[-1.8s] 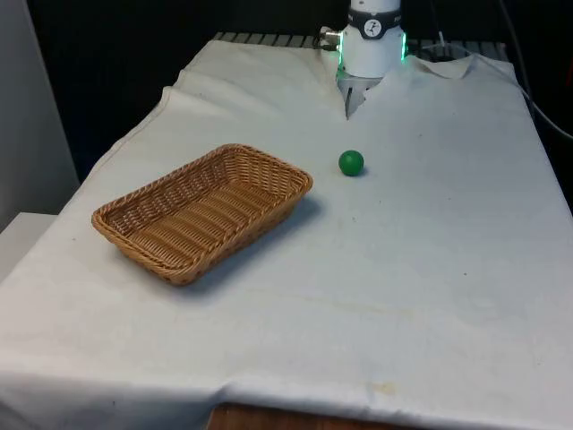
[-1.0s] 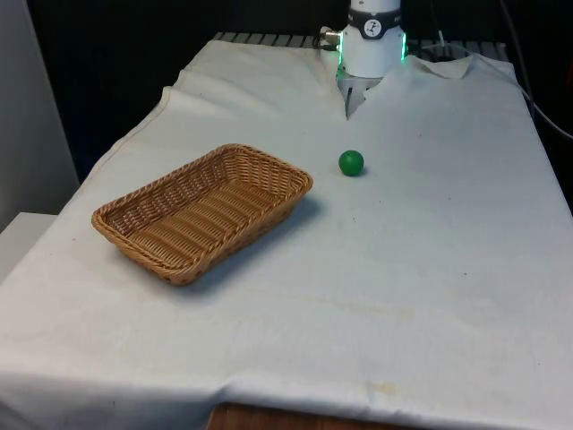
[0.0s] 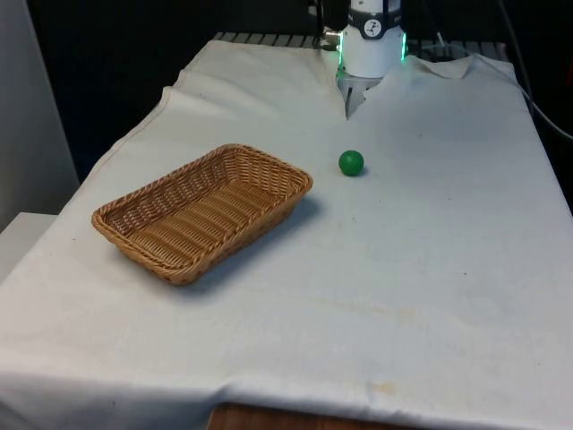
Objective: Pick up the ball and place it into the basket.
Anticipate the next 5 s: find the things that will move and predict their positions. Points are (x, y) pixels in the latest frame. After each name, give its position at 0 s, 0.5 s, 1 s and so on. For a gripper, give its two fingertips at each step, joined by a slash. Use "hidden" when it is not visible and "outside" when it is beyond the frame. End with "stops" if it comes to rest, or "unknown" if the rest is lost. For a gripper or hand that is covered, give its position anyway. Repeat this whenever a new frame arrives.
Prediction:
green ball: (351, 163) (351, 163) (351, 163) (351, 163) (351, 163) (351, 163) (351, 163) (349, 163) (351, 154) (354, 141) (362, 121)
black robot gripper: (321, 32)/(386, 25) (323, 60)/(383, 56) (321, 83)/(379, 82) (321, 107)/(377, 108) (321, 130)/(375, 135) (321, 151)/(374, 159) (323, 160)/(375, 169) (331, 166)/(365, 171) (335, 159)/(365, 163) (339, 148)/(369, 151) (345, 129)/(378, 130)

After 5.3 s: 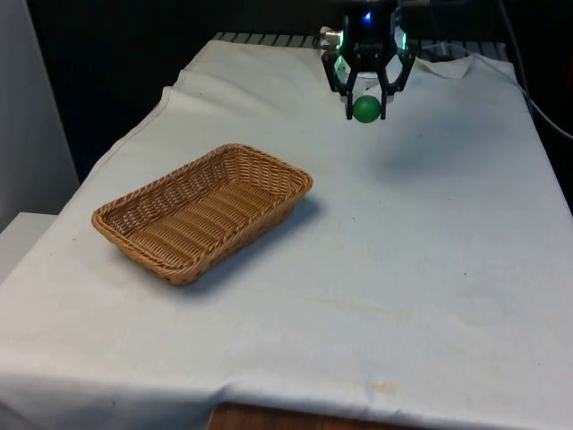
green ball: (366, 108) (366, 96) (362, 88) (335, 104) (307, 126) (274, 149) (245, 159) (232, 183) (224, 193) (210, 207) (204, 206)
black robot gripper: (349, 117)/(383, 117) (348, 105)/(384, 105) (344, 98)/(381, 98) (317, 113)/(354, 115) (288, 135)/(324, 138) (256, 155)/(290, 159) (228, 164)/(261, 170) (216, 187)/(247, 193) (211, 184)/(252, 193) (206, 168)/(262, 180) (218, 146)/(276, 156)

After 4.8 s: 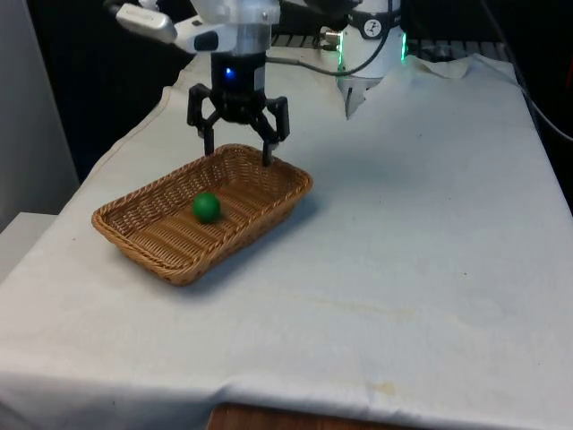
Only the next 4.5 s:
green ball: (206, 207) (200, 204) (194, 201) (190, 198) stops
black robot gripper: (209, 153)/(266, 164) (232, 136)/(291, 145) (254, 119)/(316, 126) (275, 104)/(341, 109) (296, 100)/(361, 103) (308, 97)/(373, 100) (314, 94)/(377, 97) (320, 90)/(382, 94) (326, 68)/(390, 70) (325, 56)/(389, 57)

